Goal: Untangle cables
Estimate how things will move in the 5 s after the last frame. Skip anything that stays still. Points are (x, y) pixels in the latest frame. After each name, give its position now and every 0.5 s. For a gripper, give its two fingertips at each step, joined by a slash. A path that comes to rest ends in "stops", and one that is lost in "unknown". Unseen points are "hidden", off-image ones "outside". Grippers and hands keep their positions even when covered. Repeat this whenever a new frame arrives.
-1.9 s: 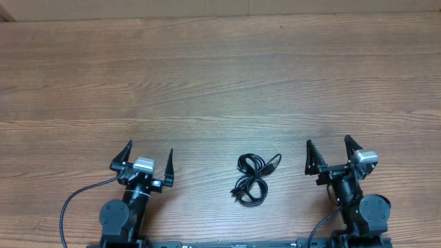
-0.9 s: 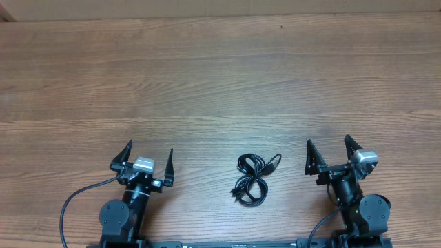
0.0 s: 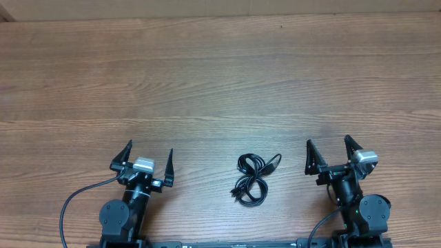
robot's left gripper: (134, 142)/(171, 150) (134, 142)/(171, 150) (135, 143)/(172, 152) (133, 151)/(171, 162) (143, 138)/(179, 151) (189, 139)/(214, 157) (210, 148)/(232, 166) (226, 136)/(242, 159) (238, 135)/(244, 166) (242, 146)/(247, 171) (248, 158)/(248, 159)

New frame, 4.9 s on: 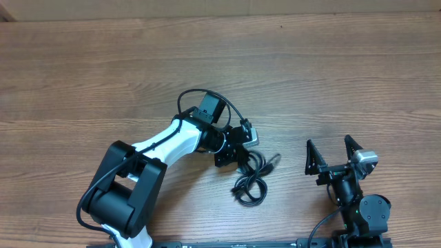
tangled black cable bundle: (254, 177) (256, 169) (238, 143) (232, 136) (233, 134) (232, 127) (236, 134) (251, 146) (260, 148) (263, 146) (263, 140)
robot's left gripper: (248, 156)/(248, 161) (247, 153)/(247, 153) (222, 133)/(222, 133) (209, 127)/(209, 127) (214, 125)/(214, 126) (209, 119)/(209, 119) (215, 121)/(215, 121) (235, 132)/(235, 132) (245, 137)/(245, 137) (248, 134)/(248, 134) (248, 129)/(249, 129)
robot's right gripper: (311, 141)/(345, 136) (311, 141)/(345, 136) (311, 141)/(345, 136) (311, 141)/(345, 136) (311, 141)/(344, 136) (305, 153)/(334, 148) (292, 158)/(319, 152) (274, 160)/(285, 148) (269, 162)/(286, 151) (271, 158)/(281, 153) (276, 154)/(276, 154)

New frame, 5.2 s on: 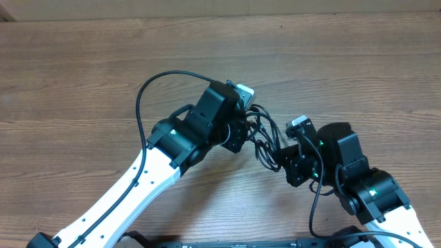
tangled black cable bundle: (263, 136) (259, 132) (259, 131) (260, 130) (245, 127) (239, 126) (235, 134) (232, 143) (232, 145) (240, 124) (249, 118)
robot's left gripper: (241, 124)/(242, 124) (225, 121)/(225, 121) (218, 116)/(218, 116) (217, 115)/(217, 115) (210, 111)/(210, 111) (203, 107)/(204, 107) (206, 108)/(206, 109) (210, 115)/(210, 115) (218, 119)/(218, 120) (215, 99)/(216, 100) (221, 98)/(221, 98)
robot's right gripper: (276, 154)/(276, 154) (274, 152)/(274, 152) (281, 146)/(281, 146) (291, 142)/(291, 142) (282, 137)/(311, 149) (273, 138)/(304, 145) (259, 144)/(288, 137) (253, 155)/(277, 134) (249, 156)/(270, 129) (245, 145)/(267, 129) (238, 122)/(250, 118)

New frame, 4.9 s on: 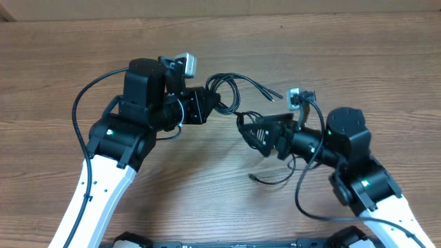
tangled black cable bundle: (248, 117) (255, 123) (259, 126) (251, 126) (251, 128) (252, 128) (252, 129) (251, 130) (249, 132) stops
robot's left gripper: (218, 97)/(218, 97) (232, 104)/(232, 104) (236, 105)/(236, 105) (211, 96)/(236, 94) (206, 92)/(218, 95) (211, 94)/(227, 106) (226, 99)/(234, 105) (227, 99)/(230, 101) (229, 100)/(230, 101) (229, 100)/(230, 100) (231, 96)/(231, 96)
robot's right gripper: (241, 127)/(255, 120) (235, 119)/(243, 114) (241, 114)/(241, 114) (240, 115)/(240, 115) (241, 117)/(241, 117) (242, 117)/(242, 117) (243, 117)/(243, 117) (242, 120)/(242, 120) (241, 121)/(241, 121) (241, 121)/(241, 121) (242, 126)/(242, 126)

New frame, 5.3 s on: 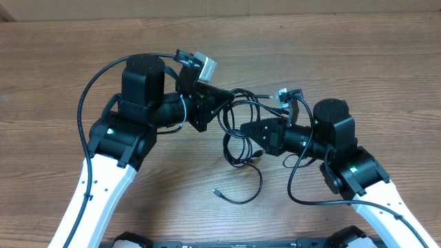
tangled black cable bundle: (245, 134) (242, 134) (240, 133) (240, 134) (237, 133) (236, 131) (236, 129) (240, 130) (246, 133) (244, 132) (240, 131)
robot's right gripper: (243, 128)/(243, 128) (245, 131)/(245, 131) (246, 132)/(246, 132) (248, 135)/(248, 135) (250, 137)/(250, 137) (252, 139)/(254, 140) (244, 135)/(253, 135) (240, 132)/(251, 130) (245, 130)/(248, 130) (251, 133)/(251, 133) (253, 136)/(258, 136)

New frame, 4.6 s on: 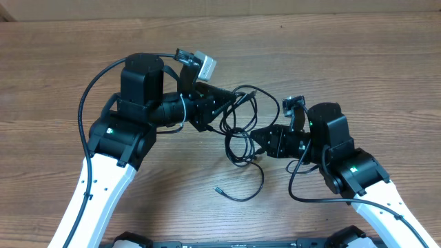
tangled black cable bundle: (243, 132) (240, 131) (245, 129) (248, 129) (252, 131) (252, 131) (252, 132) (251, 135) (245, 132) (234, 132) (222, 132)
robot's left gripper: (233, 97)/(233, 97) (228, 94)/(228, 94) (229, 92)/(229, 93) (237, 95)/(237, 95) (238, 96)/(238, 97) (238, 97)/(239, 97) (241, 100)/(241, 100) (240, 101)/(240, 101) (224, 92)/(224, 92) (215, 93)/(215, 93) (206, 91)/(206, 91)
robot's right gripper: (253, 135)/(253, 135) (249, 135)/(262, 136) (242, 127)/(264, 130) (250, 118)/(266, 121) (254, 118)/(261, 119) (255, 119)/(259, 120) (257, 117)/(262, 118) (263, 120)/(267, 121) (266, 125)/(267, 126) (267, 131)/(268, 131) (261, 132)/(277, 136)

